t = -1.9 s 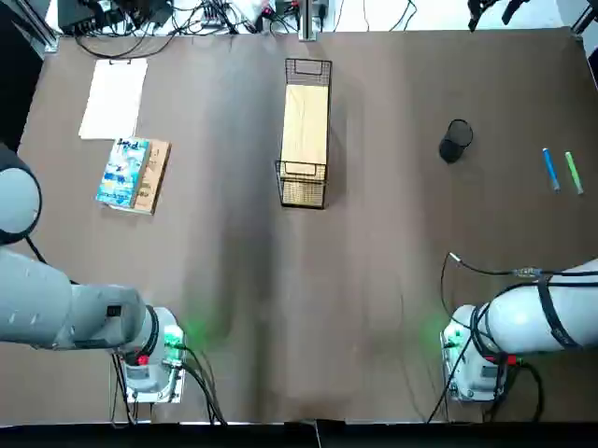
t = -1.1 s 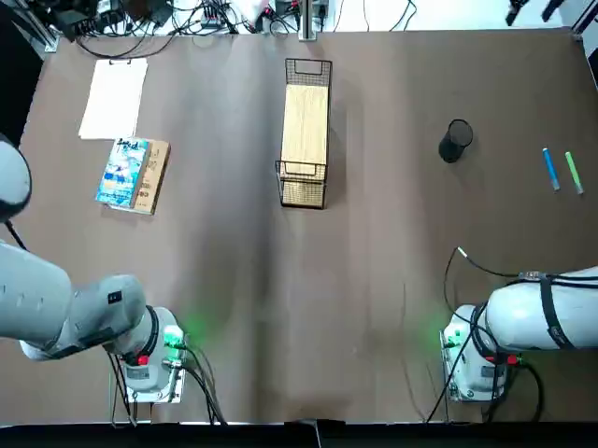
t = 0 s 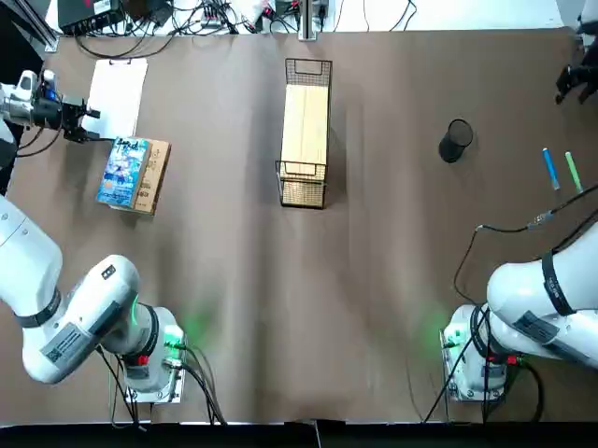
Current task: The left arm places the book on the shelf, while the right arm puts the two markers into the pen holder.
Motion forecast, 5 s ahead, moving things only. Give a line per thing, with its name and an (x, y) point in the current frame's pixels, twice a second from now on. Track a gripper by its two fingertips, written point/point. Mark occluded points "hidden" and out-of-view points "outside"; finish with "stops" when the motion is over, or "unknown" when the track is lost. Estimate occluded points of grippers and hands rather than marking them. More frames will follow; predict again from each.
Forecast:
blue illustrated book: (123, 173) (123, 173) (123, 173) (123, 173) (124, 173) (125, 173) (125, 171) (119, 147) (144, 116) (186, 86) (228, 91)
blue marker: (551, 169) (551, 169) (551, 169) (551, 169) (549, 165) (534, 135) (515, 122) (510, 112) (502, 108) (490, 108) (478, 107)
left gripper: (99, 137)/(100, 115) (93, 147)/(94, 126) (102, 158)/(101, 141) (106, 165)/(107, 148) (106, 166)/(110, 151) (113, 163)/(116, 155) (114, 161)/(117, 157) (106, 133)/(108, 128) (131, 100)/(133, 95) (174, 70)/(176, 65) (214, 76)/(218, 71)
right gripper: (558, 103)/(580, 103) (554, 142)/(571, 141) (545, 151)/(559, 149) (545, 162)/(554, 160) (542, 157)/(549, 155) (526, 128)/(531, 125) (508, 116)/(512, 112) (504, 106)/(507, 101) (499, 102)/(501, 96) (491, 102)/(493, 94) (481, 100)/(482, 93)

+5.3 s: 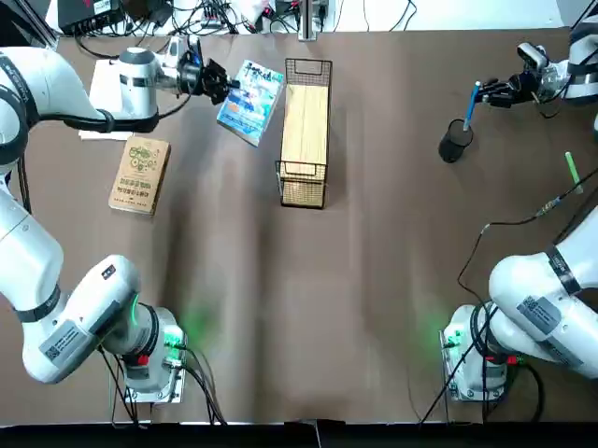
blue illustrated book: (250, 103) (259, 109) (270, 106) (284, 103) (292, 109) (297, 113) stops
blue marker: (471, 106) (458, 127) (453, 137) stops
green marker: (575, 173) (575, 173) (575, 173) (575, 173) (575, 173) (575, 173) (575, 173) (574, 173) (574, 173) (574, 173) (553, 153)
left gripper: (235, 89)/(239, 84) (244, 96)/(248, 91) (254, 95)/(258, 91) (267, 94)/(271, 90) (275, 99)/(278, 95) (280, 104)/(284, 99) (281, 108)/(285, 99) (278, 114)/(282, 96) (276, 116)/(279, 97) (274, 117)/(276, 98) (249, 120)/(254, 100)
right gripper: (475, 99)/(477, 92) (472, 103)/(469, 94) (484, 99)/(479, 90) (501, 89)/(498, 83) (547, 100)/(547, 95) (576, 119)/(583, 116) (569, 145)/(584, 145) (567, 156)/(580, 155) (568, 161)/(578, 159) (569, 166)/(577, 164) (547, 147)/(553, 144)

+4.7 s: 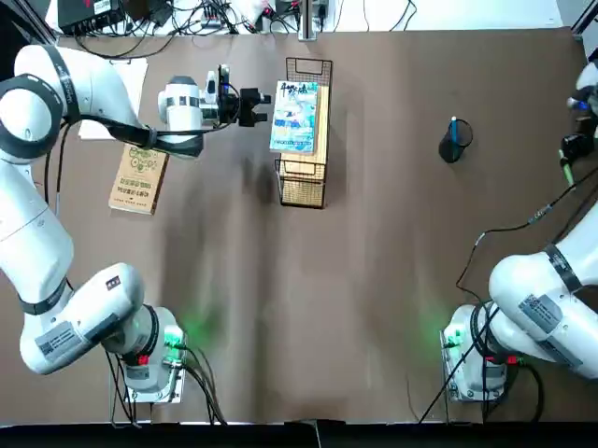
green marker: (567, 171) (541, 137) (521, 112) (506, 103) (487, 103) (471, 112) (462, 133) (459, 146) (460, 144) stops
left gripper: (267, 118)/(271, 99) (233, 122)/(239, 102) (191, 123)/(203, 106) (143, 106)/(165, 98) (108, 63)/(140, 63) (96, 36)/(133, 37) (99, 28)/(136, 27) stops
right gripper: (562, 164)/(568, 162) (534, 131)/(539, 127) (514, 106)/(518, 101) (503, 98)/(506, 93) (487, 98)/(490, 93) (474, 106)/(476, 100) (470, 118)/(468, 107) (477, 115)/(471, 102) (489, 99)/(484, 90) (501, 84)/(497, 77) (497, 70)/(504, 66)

